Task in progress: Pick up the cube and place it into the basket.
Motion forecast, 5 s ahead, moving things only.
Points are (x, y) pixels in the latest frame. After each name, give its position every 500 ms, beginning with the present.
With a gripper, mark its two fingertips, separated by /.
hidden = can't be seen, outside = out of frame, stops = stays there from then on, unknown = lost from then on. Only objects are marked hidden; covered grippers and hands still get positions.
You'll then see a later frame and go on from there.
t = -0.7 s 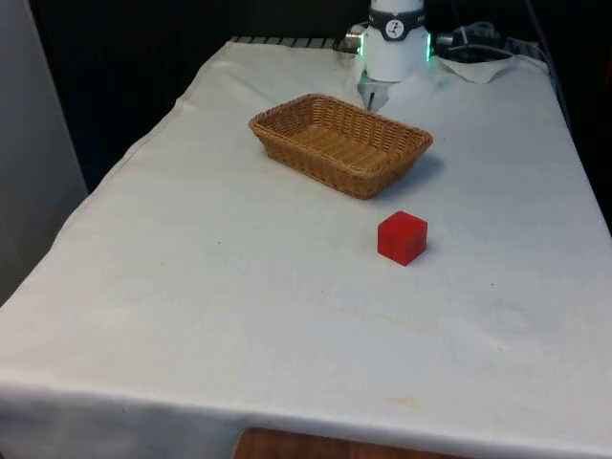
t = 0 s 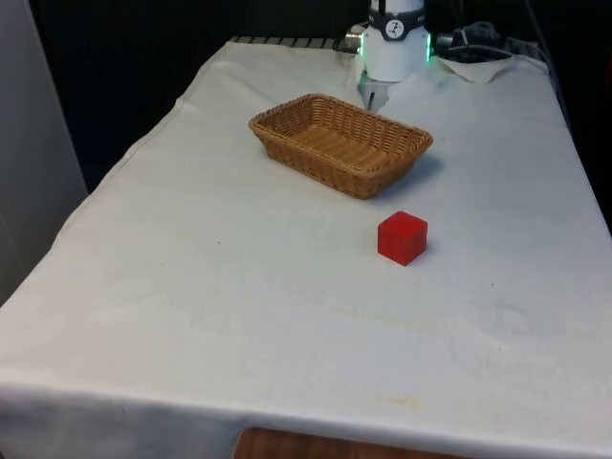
red cube: (403, 237) (403, 237) (403, 237) (403, 237) (403, 237) (403, 237) (403, 237) (403, 237) (401, 237) (395, 233) (398, 215)
black two-finger gripper: outside outside (388, 81)/(467, 92) (393, 104)/(470, 116) (396, 129)/(470, 145) (390, 159)/(461, 175) (380, 187)/(448, 204) (372, 209)/(436, 228) (367, 226)/(424, 246) (374, 236)/(412, 250) (377, 218)/(415, 230)

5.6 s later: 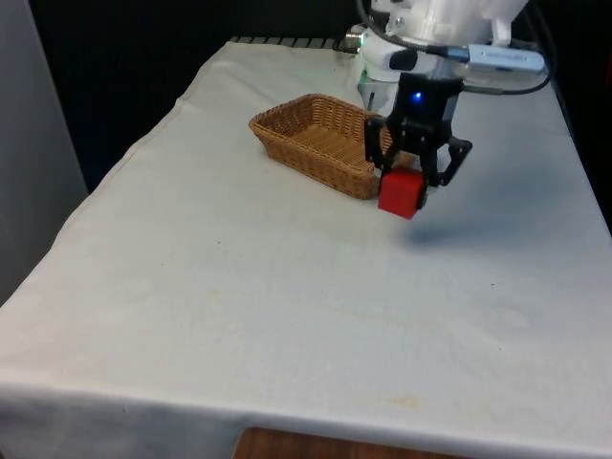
red cube: (402, 192) (398, 168) (393, 146) (384, 131) (370, 124) (358, 126) (346, 128) (333, 138) stops
black two-finger gripper: (381, 195)/(420, 208) (377, 170)/(416, 183) (372, 146)/(410, 160) (364, 134)/(401, 145) (351, 126)/(387, 136) (340, 129)/(375, 138) (329, 132)/(362, 140) (314, 135)/(351, 145) (306, 131)/(352, 142) (297, 110)/(349, 122) (285, 89)/(338, 104)

